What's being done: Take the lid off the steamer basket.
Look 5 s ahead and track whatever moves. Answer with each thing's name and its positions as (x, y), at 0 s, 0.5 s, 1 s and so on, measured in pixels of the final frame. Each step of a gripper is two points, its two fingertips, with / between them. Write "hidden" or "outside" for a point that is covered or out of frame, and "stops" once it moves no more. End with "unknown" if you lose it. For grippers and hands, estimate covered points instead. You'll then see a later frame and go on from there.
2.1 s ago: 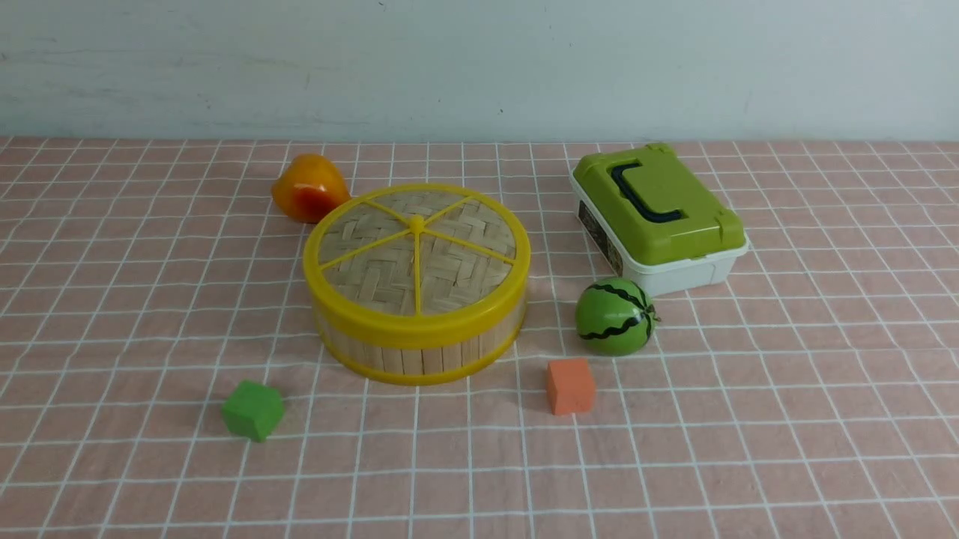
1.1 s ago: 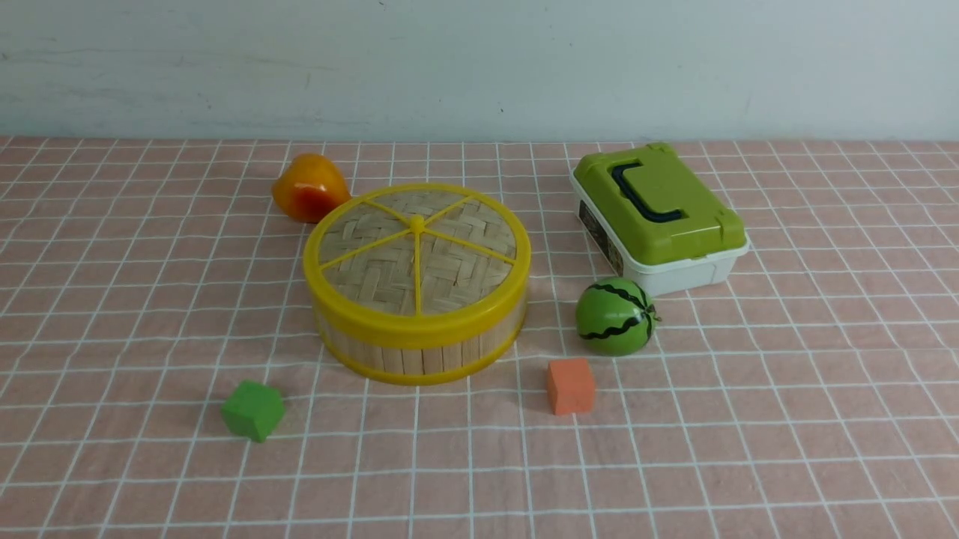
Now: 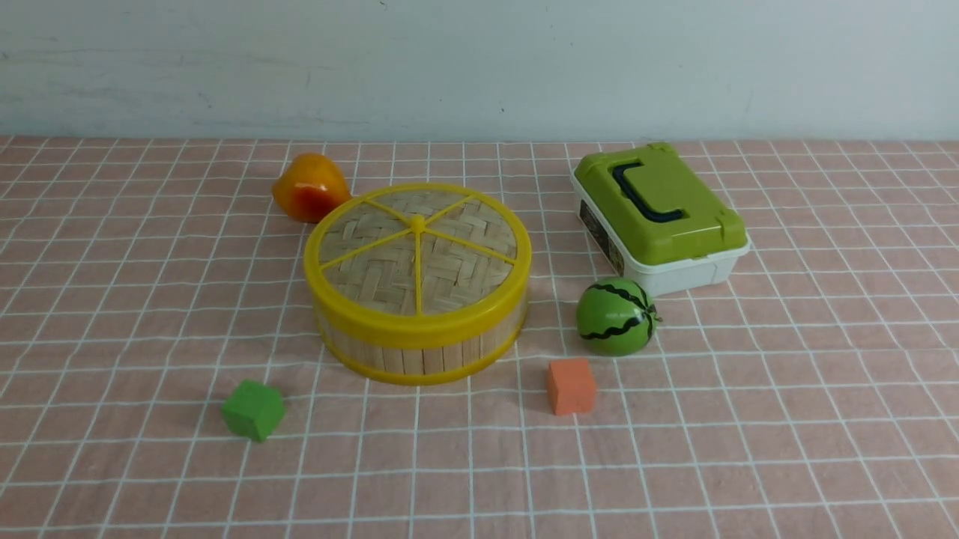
yellow-rimmed woven steamer lid: (418, 260) (418, 260) (418, 260) (418, 260) (418, 260) (418, 260) (418, 260) (419, 260) (400, 216) (304, 135) (224, 240)
robot's left gripper: outside outside (145, 315)/(145, 315) (307, 231)/(307, 231) (392, 180)/(405, 182) (397, 211)/(438, 217) (396, 219)/(438, 221) (412, 226)/(427, 227) (415, 194)/(428, 194) (225, 83)/(240, 83) (166, 225)/(180, 223)

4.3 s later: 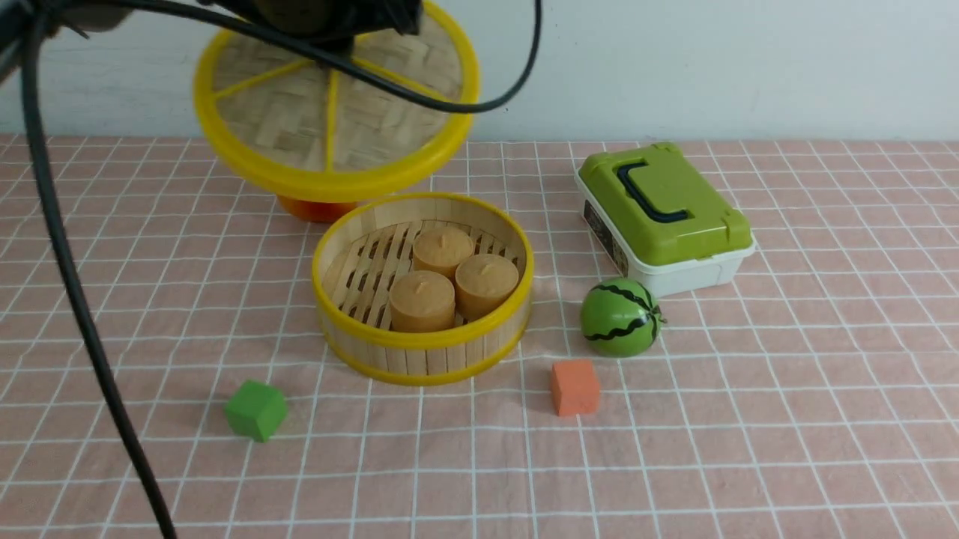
yellow-rimmed woven steamer lid: (336, 93) (256, 198) (195, 282) (201, 294) stops
robot's left gripper: (328, 51)/(343, 53) (168, 192)/(182, 190) (188, 251)/(200, 249) (168, 237)/(203, 230) (112, 57)/(112, 57) (18, 283)/(18, 283) outside outside outside stops

